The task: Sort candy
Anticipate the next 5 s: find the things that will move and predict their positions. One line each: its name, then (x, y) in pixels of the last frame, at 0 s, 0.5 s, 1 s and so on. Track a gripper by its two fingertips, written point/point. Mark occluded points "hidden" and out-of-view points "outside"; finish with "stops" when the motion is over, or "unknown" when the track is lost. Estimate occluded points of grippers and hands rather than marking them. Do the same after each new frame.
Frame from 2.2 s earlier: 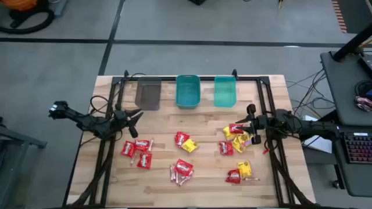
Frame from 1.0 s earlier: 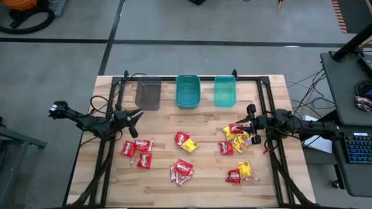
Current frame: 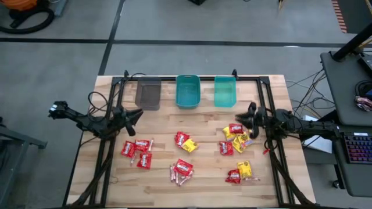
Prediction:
robot's left gripper: (143, 112)/(144, 113) (151, 127)/(151, 129) (154, 137)/(155, 138) (145, 143)/(148, 146) (146, 143)/(151, 149) (150, 142)/(154, 146) (152, 141)/(155, 145) (156, 144)/(156, 145) (161, 143)/(161, 143) (163, 106)/(163, 106) (149, 85)/(149, 85)
robot's right gripper: (234, 118)/(234, 115) (236, 108)/(237, 107) (236, 108)/(237, 107) (236, 108)/(237, 107) (235, 110)/(236, 109) stops

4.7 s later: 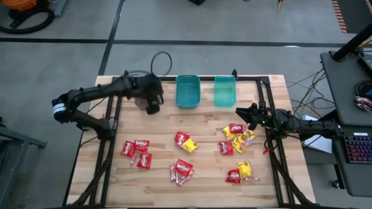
robot's left gripper: (156, 94)/(156, 94) (149, 85)/(149, 85) (153, 83)/(153, 85) (153, 84)/(153, 87) (168, 97)/(168, 99) (168, 110)/(169, 113) stops
robot's right gripper: (234, 113)/(235, 111) (234, 112)/(235, 110) (234, 112)/(235, 110) (234, 113)/(235, 110) (230, 117)/(231, 115) (227, 125)/(228, 123) (225, 129)/(228, 127) (222, 135)/(227, 131) (223, 136)/(226, 133) (222, 134)/(222, 134) (206, 132)/(206, 132)

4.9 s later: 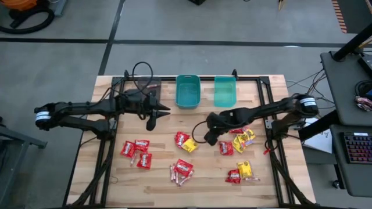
yellow candy packet: hidden (199, 129) (199, 118) (202, 102) (207, 92) (211, 85) (208, 95) (204, 110) (200, 122) (200, 121) (198, 116)
robot's left gripper: (170, 111)/(170, 113) (177, 120)/(176, 123) (180, 120)/(179, 123) (178, 120)/(177, 122) (172, 110)/(171, 113) (171, 109)/(170, 113) (180, 111)/(178, 117) (188, 112)/(184, 121) (196, 115)/(191, 123) (198, 117)/(196, 120) (196, 116)/(196, 116)
robot's right gripper: (209, 132)/(209, 132) (201, 134)/(201, 134) (200, 112)/(200, 112) (202, 98)/(202, 98) (213, 82)/(213, 82) (215, 82)/(215, 82) (205, 113)/(205, 113) (205, 124)/(205, 124) (205, 123)/(205, 123) (203, 122)/(203, 122) (201, 118)/(201, 117)

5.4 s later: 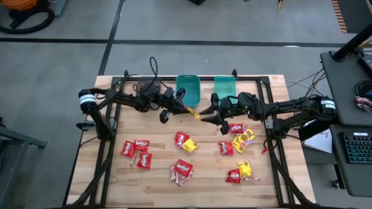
yellow candy packet: (194, 113) (190, 104) (191, 102) (191, 102) (191, 102) (203, 90) (224, 80) (223, 82) (221, 92) stops
robot's left gripper: (189, 111)/(189, 111) (186, 103)/(186, 103) (190, 101)/(190, 101) (188, 104)/(188, 104) (188, 103)/(188, 105) (184, 97)/(183, 101) (183, 98)/(182, 102) (182, 97)/(180, 101) (183, 106)/(181, 110) (183, 112)/(181, 116) (177, 118)/(175, 122)
robot's right gripper: (201, 118)/(199, 113) (199, 108)/(201, 101) (194, 108)/(196, 101) (193, 106)/(194, 102) (194, 103)/(194, 103) (207, 91)/(207, 91) (226, 85)/(226, 85) (224, 84)/(226, 84) (222, 85)/(225, 84) (215, 95)/(217, 93) (207, 107)/(209, 103)

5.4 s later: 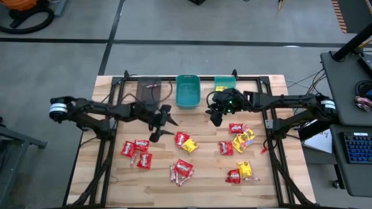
red candy packet: (181, 139) (181, 139) (181, 138) (180, 138) (179, 137) (181, 118) (184, 85) (185, 88) (186, 92) stops
robot's left gripper: (177, 127)/(174, 135) (178, 135)/(175, 143) (181, 138)/(179, 146) (180, 139)/(179, 143) (179, 139)/(178, 140) (180, 121)/(180, 122) (185, 86)/(185, 87) (187, 81)/(187, 81) (184, 87)/(185, 90) (181, 103)/(181, 105) (172, 118)/(171, 120)
robot's right gripper: (206, 111)/(208, 108) (206, 113)/(207, 109) (205, 118)/(206, 114) (204, 124)/(206, 120) stops

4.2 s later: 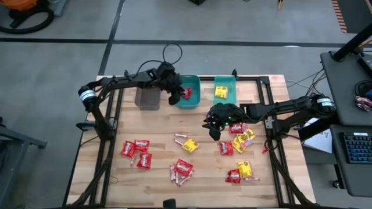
red candy packet: (226, 148) (226, 148) (226, 148) (226, 148) (226, 148) (226, 148) (226, 148) hidden hidden (222, 144) (218, 140)
robot's left gripper: (184, 93)/(185, 96) (177, 109)/(177, 110) (169, 122)/(168, 123) (155, 121)/(155, 123) (152, 123)/(152, 125) (152, 122)/(152, 124) stops
robot's right gripper: (203, 126)/(204, 122) (203, 126)/(205, 122) (203, 126)/(204, 122) (201, 124)/(202, 120) (200, 120)/(201, 116) (208, 142)/(211, 140) (222, 154)/(226, 151) (226, 157)/(234, 152) (225, 153)/(233, 150) (220, 149)/(226, 147) (221, 146)/(221, 146)

